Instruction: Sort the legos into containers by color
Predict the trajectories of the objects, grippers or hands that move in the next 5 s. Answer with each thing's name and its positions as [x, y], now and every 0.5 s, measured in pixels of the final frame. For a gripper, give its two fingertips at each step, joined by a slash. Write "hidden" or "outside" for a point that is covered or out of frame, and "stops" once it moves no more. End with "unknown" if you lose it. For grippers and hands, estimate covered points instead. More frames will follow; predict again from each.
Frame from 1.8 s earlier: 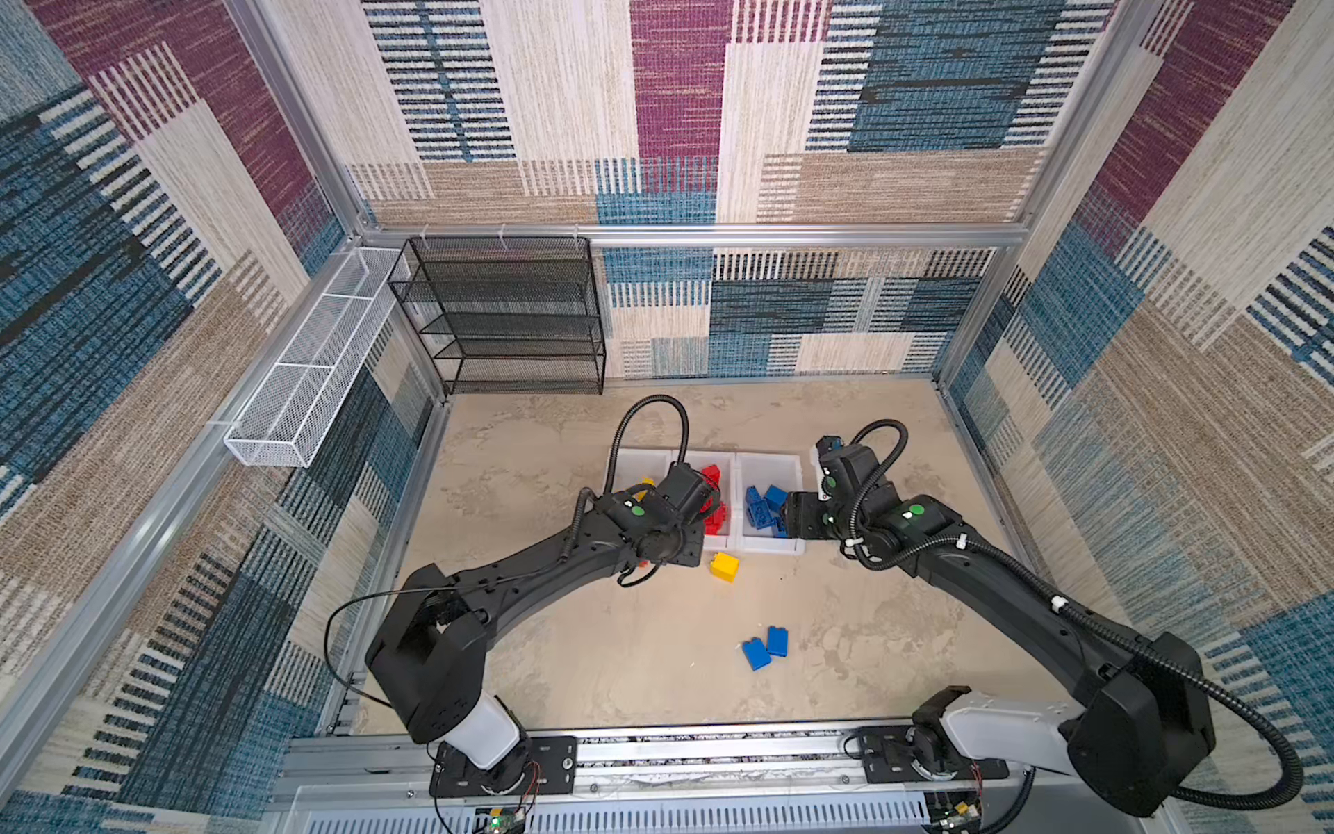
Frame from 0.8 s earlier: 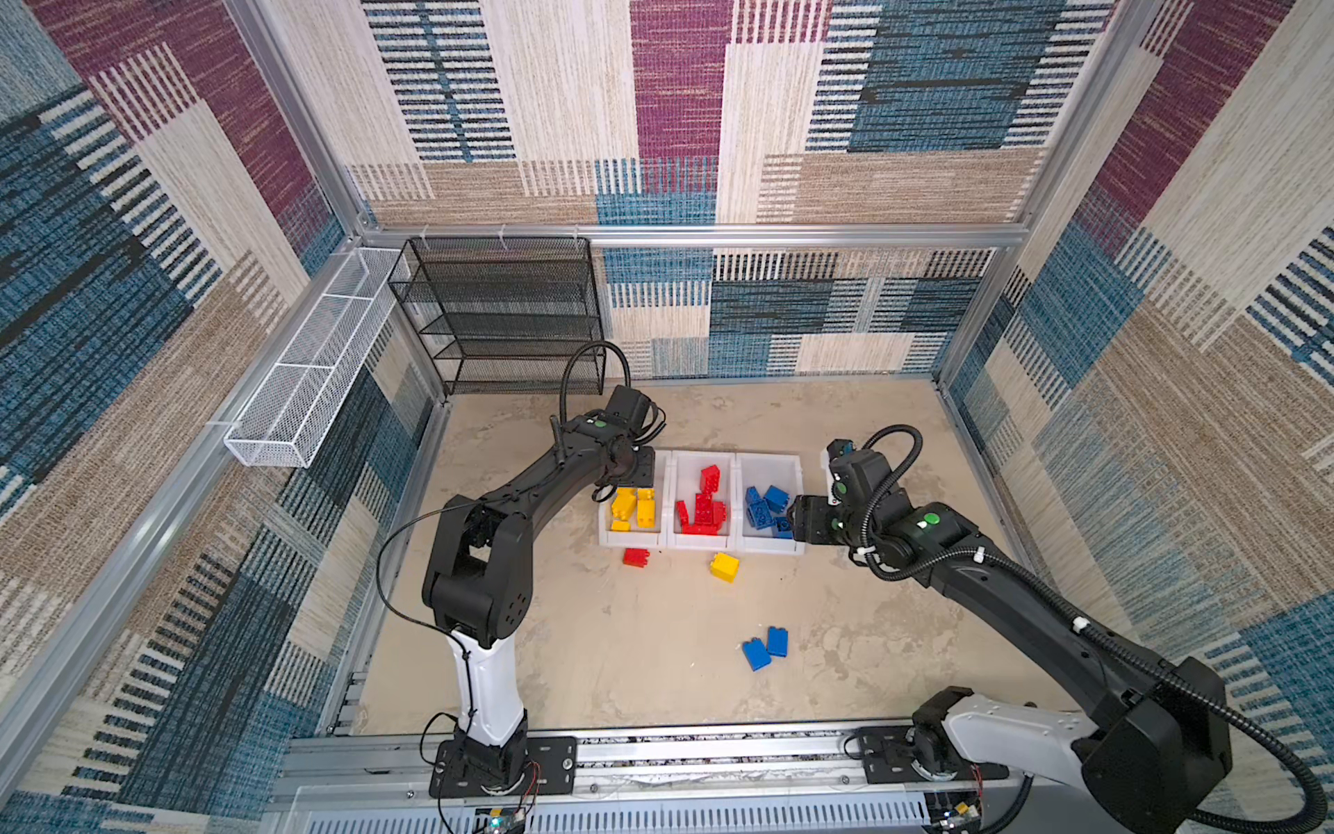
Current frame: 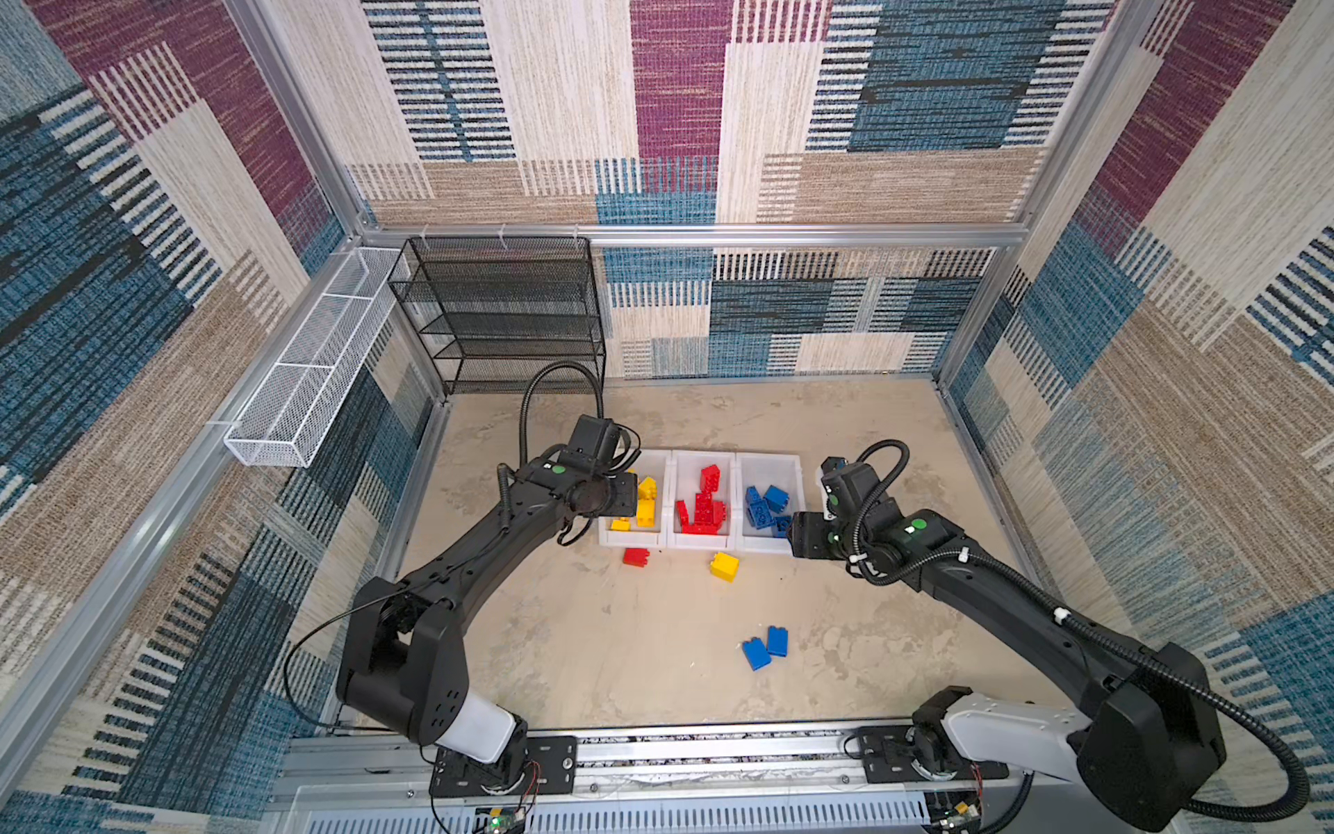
blue lego brick: [777, 640] [777, 640] [777, 640] hidden hidden hidden [765, 511] stops
robot's left gripper: [603, 496]/[634, 497] [599, 529]/[630, 527] [603, 547]/[633, 544] [602, 563]/[632, 559] [602, 565]/[632, 561] [599, 573]/[629, 569] [597, 583]/[627, 578] [598, 585]/[628, 580] [608, 577]/[640, 576] [619, 563]/[650, 568] [620, 553]/[651, 559]
robot's right gripper: [787, 535]/[824, 536] [779, 620]/[816, 620] [765, 635]/[799, 635] [770, 639]/[791, 639] [768, 626]/[786, 626] [763, 502]/[780, 503] [760, 480]/[791, 480] [767, 480]/[803, 481] [786, 497]/[822, 501] stops

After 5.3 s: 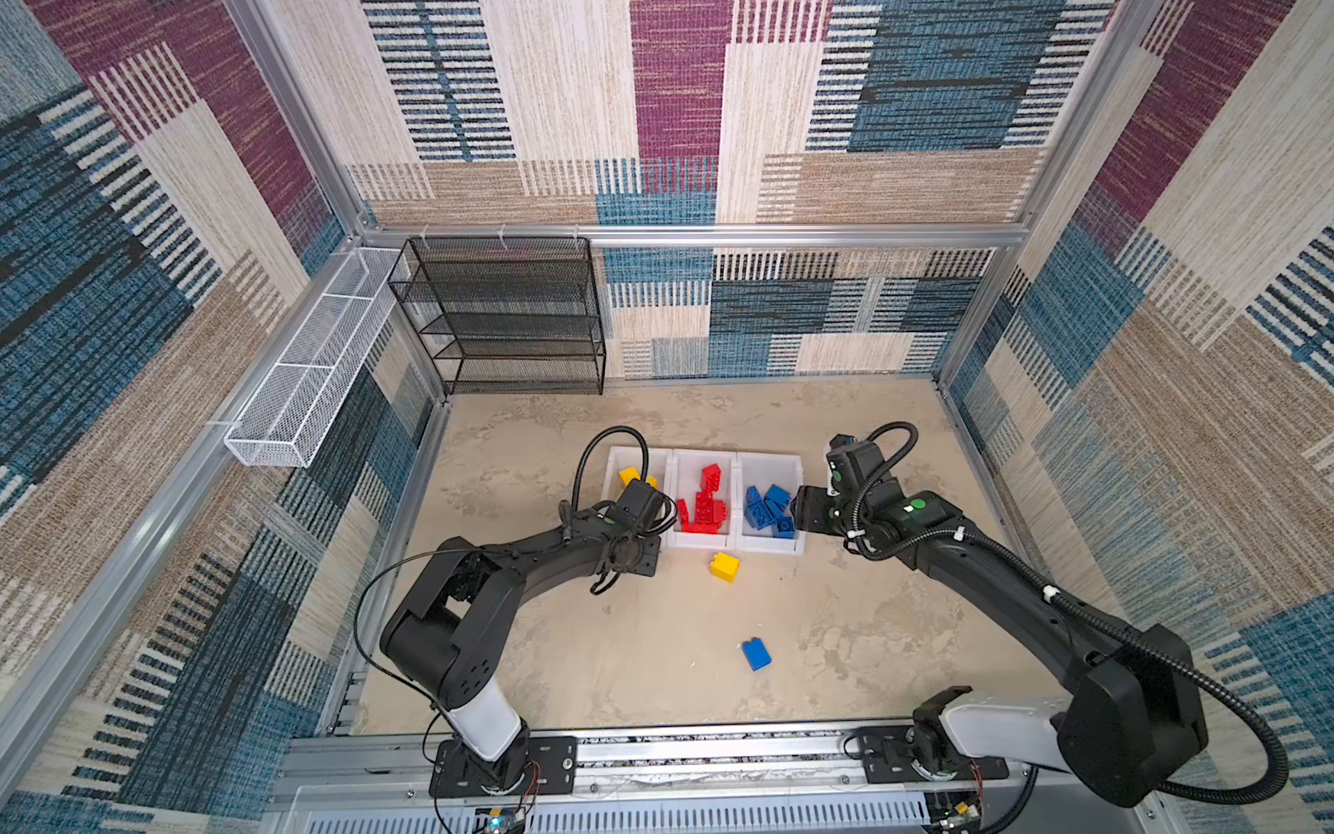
robot's left gripper: [625, 553]/[651, 558] [630, 556]/[651, 560] [665, 544]/[687, 549] [691, 492]/[717, 499] [672, 502]/[703, 510] [622, 562]/[655, 567] [601, 588]/[635, 589] [601, 595]/[635, 595] [599, 598]/[633, 597] [596, 601]/[629, 600] [591, 607]/[625, 605]
robot's right gripper: [792, 506]/[826, 512] [793, 509]/[827, 514] [794, 501]/[828, 506] [799, 507]/[834, 513] [796, 520]/[831, 526] [749, 570]/[784, 571] [714, 561]/[751, 563] [712, 563]/[742, 566] [709, 563]/[731, 564] [633, 487]/[654, 485] [618, 472]/[653, 466]

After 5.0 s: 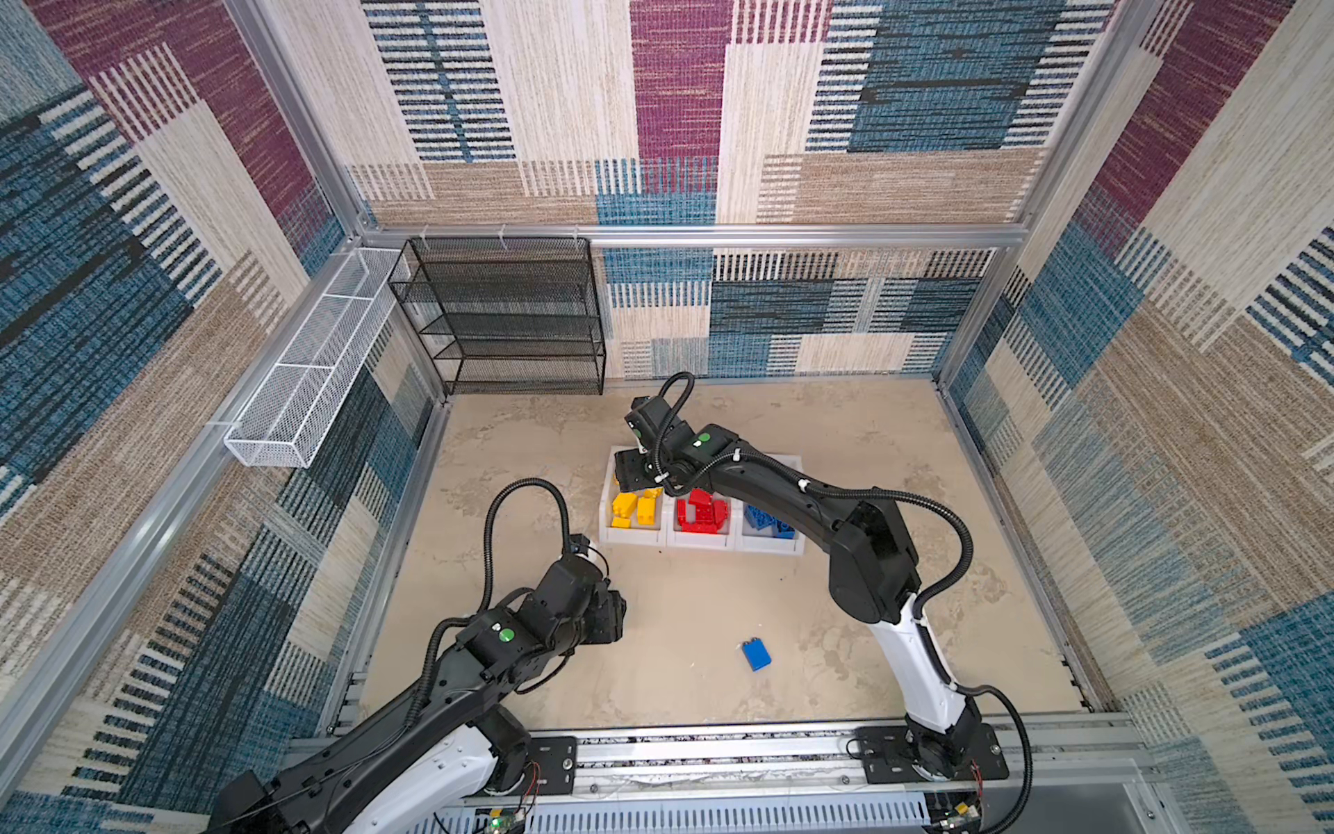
blue lego brick: [757, 653] [757, 653] [757, 653] [757, 653] hidden hidden hidden [773, 505] stops
robot's left gripper: [591, 607]/[625, 605] [591, 609]/[624, 607] [592, 609]/[626, 607] [595, 609]/[628, 607] [595, 609]/[628, 607] [594, 608]/[627, 606] [594, 607]/[627, 604] [594, 607]/[627, 605] [590, 569]/[626, 569] [532, 518]/[579, 520] [519, 520]/[563, 521]
robot's right gripper: [618, 472]/[653, 466] [633, 479]/[669, 473] [701, 556]/[738, 548] [726, 646]/[761, 638] [745, 659]/[766, 656] [735, 586]/[753, 584] [758, 488]/[774, 487] [751, 480]/[789, 478] [765, 474]/[806, 472] [849, 473]/[906, 483] [873, 502]/[928, 513]

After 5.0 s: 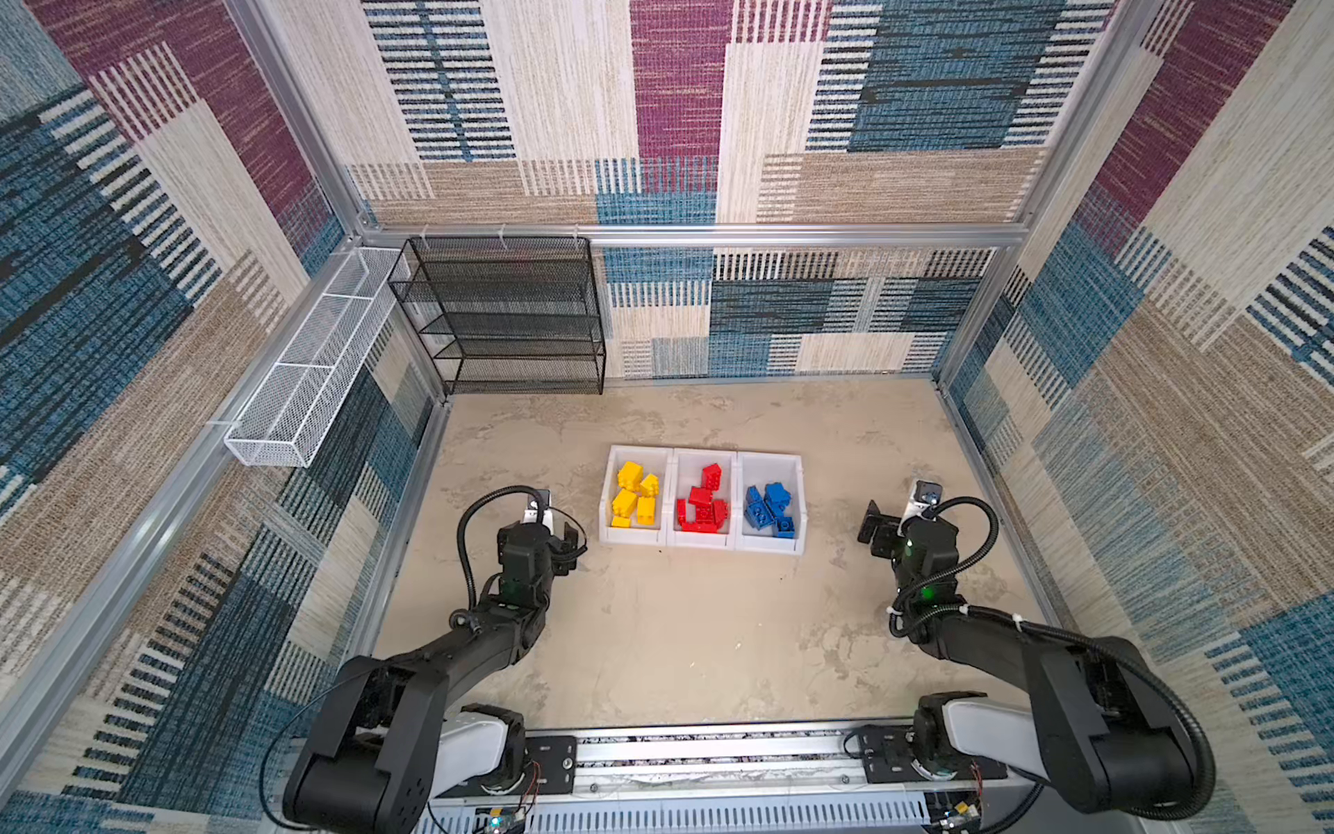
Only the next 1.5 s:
robot's left gripper: [520, 524]/[564, 526] [510, 500]/[552, 500] stops
robot's right gripper: [872, 503]/[927, 514] [866, 488]/[919, 494] stops

